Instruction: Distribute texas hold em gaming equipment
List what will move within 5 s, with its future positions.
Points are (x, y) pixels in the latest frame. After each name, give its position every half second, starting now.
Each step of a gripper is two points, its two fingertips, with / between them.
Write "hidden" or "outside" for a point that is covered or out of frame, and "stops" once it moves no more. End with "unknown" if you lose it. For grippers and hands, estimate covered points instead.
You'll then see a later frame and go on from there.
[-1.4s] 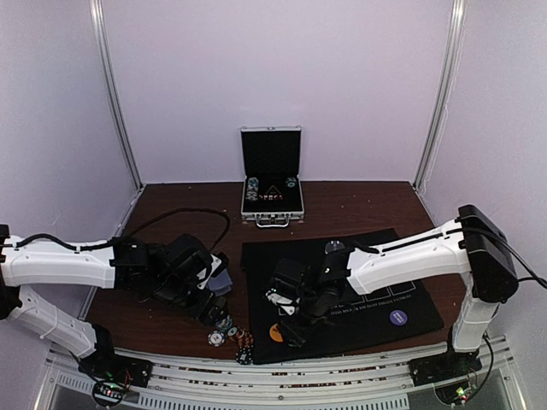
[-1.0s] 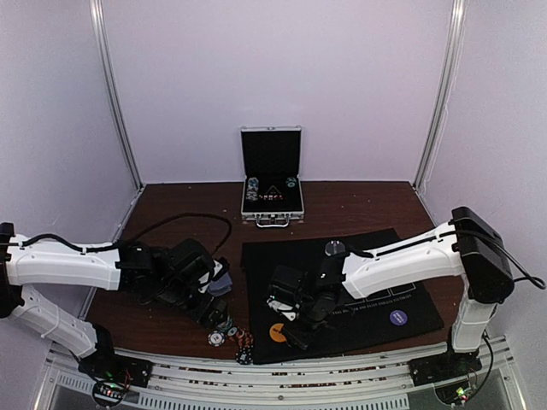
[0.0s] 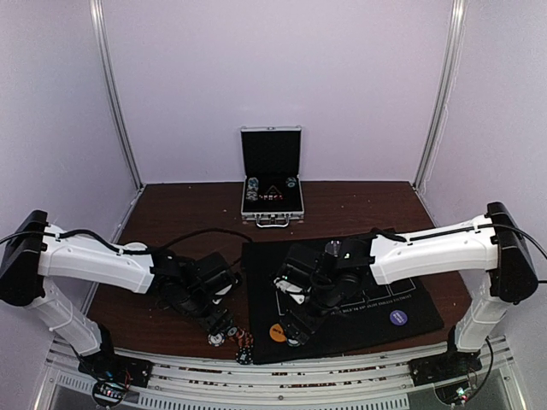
blue and white chip stack: (232, 331) hidden hidden hidden hidden hidden hidden hidden hidden (261, 310) (261, 310)
left gripper: (218, 337)/(234, 325) (219, 337)/(234, 326) (220, 337)/(233, 327) (221, 337)/(232, 328) (231, 325)/(244, 315) (242, 321)/(257, 309) (250, 327)/(267, 315) (251, 328)/(269, 316) (254, 331)/(274, 318) (234, 294)/(250, 281) (202, 304)/(215, 289)
right gripper: (285, 329)/(302, 344) (285, 329)/(302, 344) (285, 328)/(302, 344) (285, 328)/(303, 343) (296, 312)/(312, 328) (306, 300)/(321, 317) (309, 298)/(326, 314) (309, 298)/(326, 314) (308, 296)/(324, 313) (300, 296)/(317, 316) (286, 320)/(303, 336)

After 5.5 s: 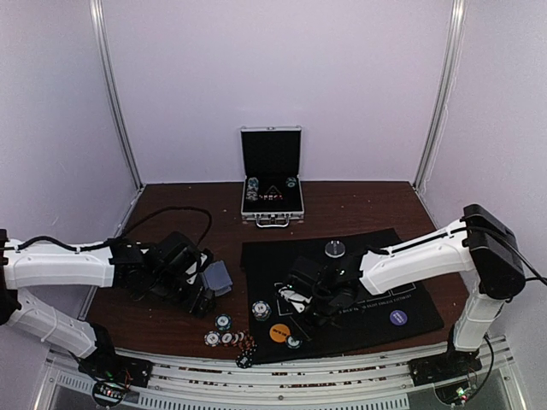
green poker chip: (223, 322) hidden hidden hidden hidden hidden hidden hidden hidden hidden (345, 328)
green poker chip: (223, 321) hidden hidden hidden hidden hidden hidden hidden hidden hidden (345, 328)
left gripper: (201, 316)/(214, 302) (210, 326)/(226, 311) (218, 334)/(235, 319) (219, 331)/(230, 318) (218, 331)/(228, 318) (240, 331)/(252, 319) (280, 332)/(296, 321) (321, 332)/(340, 323) (324, 333)/(346, 324) (321, 334)/(347, 324) (275, 312)/(298, 297)
right gripper: (291, 325)/(306, 341) (290, 314)/(308, 331) (290, 306)/(310, 324) (290, 306)/(311, 324) (290, 306)/(311, 324) (308, 291)/(326, 308) (341, 266)/(354, 280) (373, 240)/(381, 252) (374, 246)/(382, 260) (370, 257)/(379, 272) (350, 287)/(362, 305)

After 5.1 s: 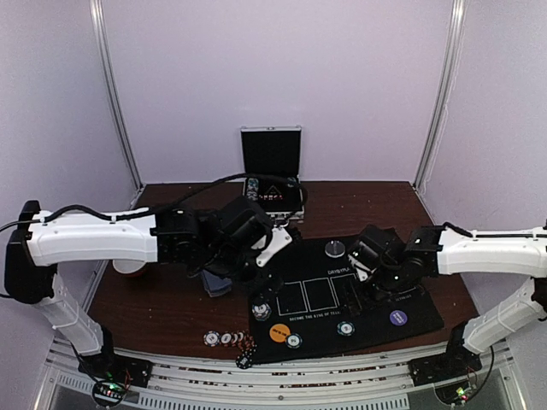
green poker chip: (345, 328) hidden (350, 326) (350, 326) (350, 326) (351, 327) (353, 327) hidden (392, 315) stops
green poker chip: (345, 328) hidden hidden hidden hidden (379, 322) stops
purple blind button: (398, 318) (398, 318) (398, 318) hidden hidden (398, 318) (398, 318) (398, 318) (414, 315) (423, 313) (423, 313)
left gripper: (259, 303)/(280, 287) (233, 299)/(250, 279) (229, 302)/(248, 283) (224, 305)/(243, 287) (219, 307)/(238, 290) (217, 308)/(237, 291) (216, 308)/(237, 291) (216, 310)/(236, 293) (214, 314)/(234, 297) (212, 317)/(233, 299) (211, 318)/(232, 301)
right gripper: (344, 296)/(356, 315) (333, 323)/(344, 339) (344, 321)/(354, 336) (358, 318)/(366, 332) (353, 310)/(362, 325) (339, 315)/(348, 331) (342, 320)/(351, 334) (361, 307)/(370, 324) (365, 303)/(374, 319) (377, 298)/(385, 312) (381, 296)/(389, 310)

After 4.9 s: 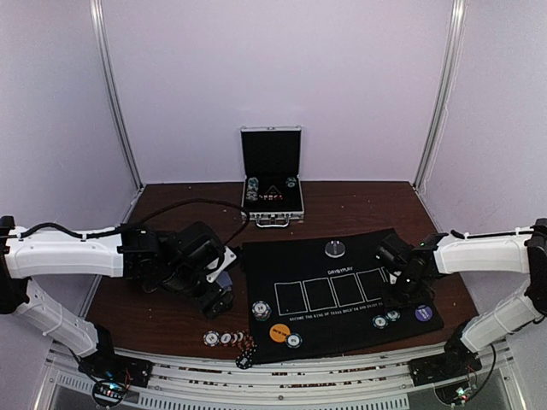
green poker chip: (379, 322) (379, 322) (378, 322) (376, 324) (379, 325) (386, 320) (395, 322) (395, 322) (395, 322) (395, 322) hidden
left gripper: (211, 318)/(232, 301) (211, 318)/(232, 301) (211, 318)/(232, 301) (211, 318)/(232, 301) (211, 318)/(232, 301) (211, 318)/(232, 301) (211, 319)/(232, 302) (205, 349)/(224, 334) (202, 357)/(220, 340) (205, 363)/(224, 344) (205, 357)/(222, 340)
right gripper: (383, 296)/(391, 308) (372, 300)/(380, 315) (363, 306)/(372, 322) (366, 312)/(373, 326) (368, 313)/(376, 327) (380, 307)/(386, 321) (384, 307)/(390, 323) (363, 283)/(372, 299) (354, 269)/(367, 282) (333, 282)/(350, 295) (297, 331)/(313, 342)

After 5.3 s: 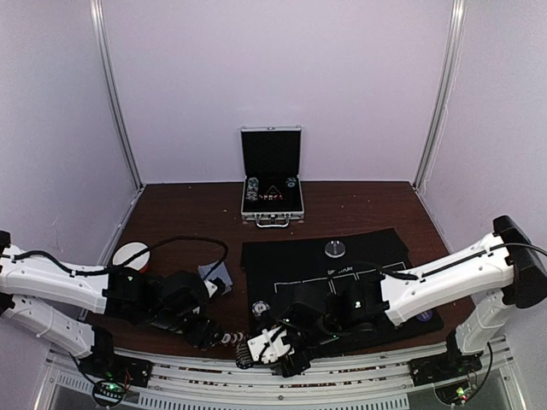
red and black poker chips: (238, 340) (238, 340) (238, 340) (238, 340) hidden hidden (229, 330) (229, 329) (233, 329) hidden hidden
left gripper: (203, 349)/(220, 335) (200, 345)/(215, 333) (200, 343)/(213, 332) (202, 342)/(215, 332) (204, 340)/(217, 328) (203, 336)/(216, 324) (199, 330)/(214, 319) (196, 323)/(211, 313) (215, 349)/(233, 334) (227, 359)/(248, 343) (230, 357)/(251, 342)
right gripper: (273, 367)/(288, 375) (260, 362)/(275, 371) (250, 357)/(265, 366) (244, 353)/(260, 361) (238, 347)/(256, 354) (233, 344)/(252, 352) (231, 345)/(250, 353) (226, 332)/(250, 343) (262, 312)/(299, 326) (283, 303)/(326, 319) (283, 302)/(326, 319)

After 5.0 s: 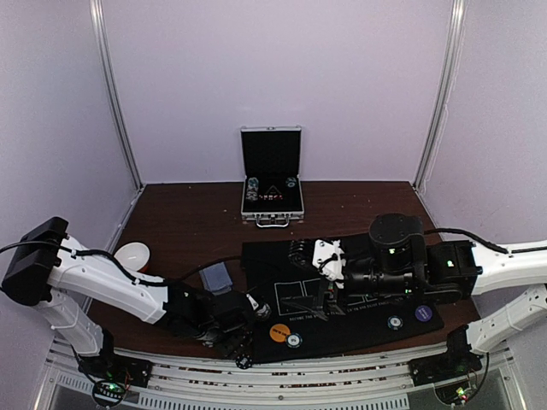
left gripper: (231, 357)/(251, 342) (229, 352)/(249, 336) (231, 349)/(251, 331) (239, 346)/(256, 328) (237, 344)/(252, 326) (222, 343)/(237, 325) (209, 340)/(223, 323) (197, 338)/(209, 321) (207, 350)/(223, 335) (220, 364)/(239, 350) (231, 377)/(253, 363)

